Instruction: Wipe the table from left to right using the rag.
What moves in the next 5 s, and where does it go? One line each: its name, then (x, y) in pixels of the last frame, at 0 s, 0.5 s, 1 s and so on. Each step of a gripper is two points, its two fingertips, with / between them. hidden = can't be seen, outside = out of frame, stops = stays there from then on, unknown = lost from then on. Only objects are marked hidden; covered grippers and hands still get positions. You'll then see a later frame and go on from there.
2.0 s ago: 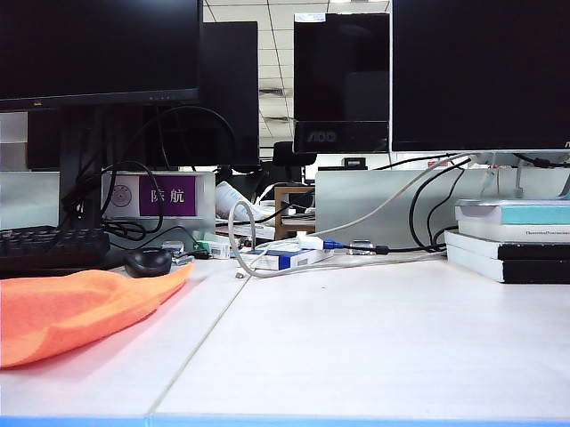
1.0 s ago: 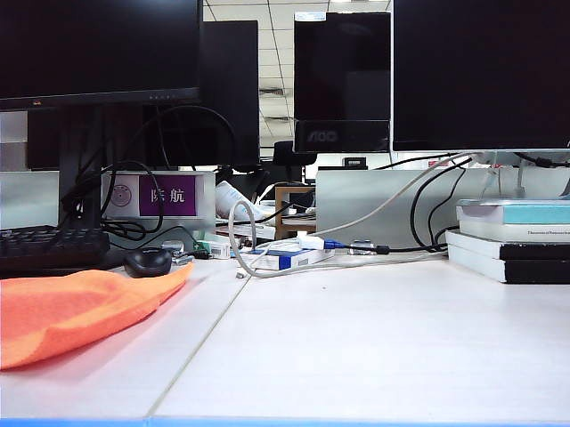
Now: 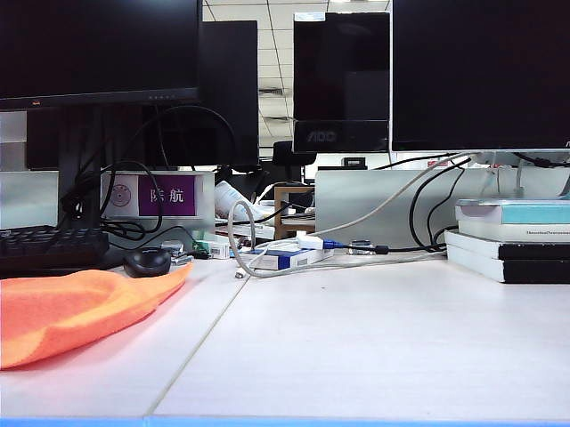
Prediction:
orange rag: (71, 315) (71, 315) (71, 315) (71, 315) (74, 315) (78, 312) (70, 189) (80, 175) (80, 267) (86, 308) (87, 311)
robot's left gripper: outside (30, 128)/(34, 127) (16, 205)/(74, 197) (21, 284)/(74, 279) (38, 304)/(51, 303) (54, 292)/(57, 292) (69, 34)/(72, 32) (73, 27)/(76, 24) (81, 131)/(84, 128) (100, 234)/(104, 233) (84, 252)/(127, 240)

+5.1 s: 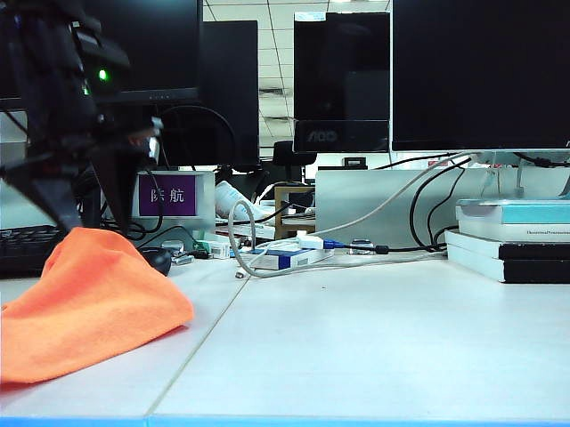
orange rag: (86, 310) (86, 305) (86, 304) (86, 304) (83, 308) (80, 313) (82, 314) (102, 313) (155, 330) (203, 338) (292, 342)
robot's left gripper: (84, 245)/(125, 234) (84, 163)/(129, 144) (92, 160)/(155, 122) (81, 180)/(144, 155) (84, 233)/(150, 211) (80, 287)/(143, 277) (96, 312)/(100, 311) (128, 317)/(132, 317) (189, 327)/(193, 327) (241, 334)/(246, 335) (303, 338)/(308, 339)

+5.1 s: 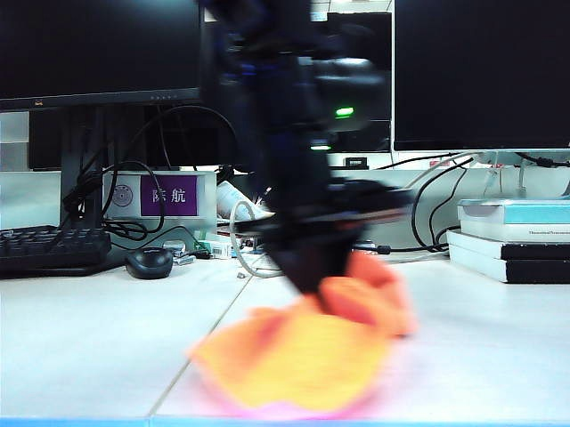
orange rag: (312, 343) (421, 341) (488, 343) (540, 346) (557, 338) (561, 327) hidden hidden hidden hidden hidden
robot's left gripper: (331, 337)/(336, 337) (425, 333)/(431, 333) (490, 340)/(497, 340) (567, 342)/outside outside outside outside outside outside outside outside

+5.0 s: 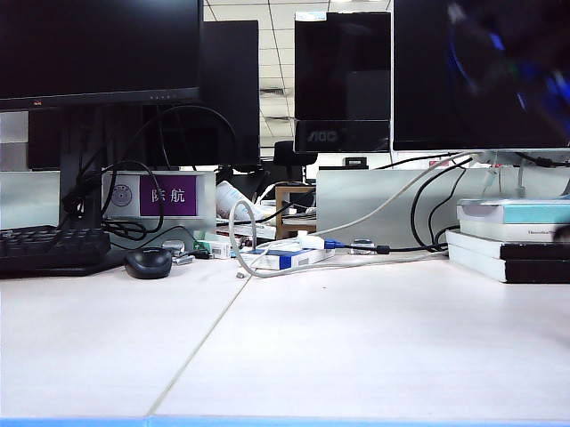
orange rag: hidden hidden (549, 282) (562, 280) (557, 259) (540, 240) (533, 259) (533, 277) stops
robot's left gripper: outside outside outside outside outside outside outside outside (568, 32)/outside outside outside

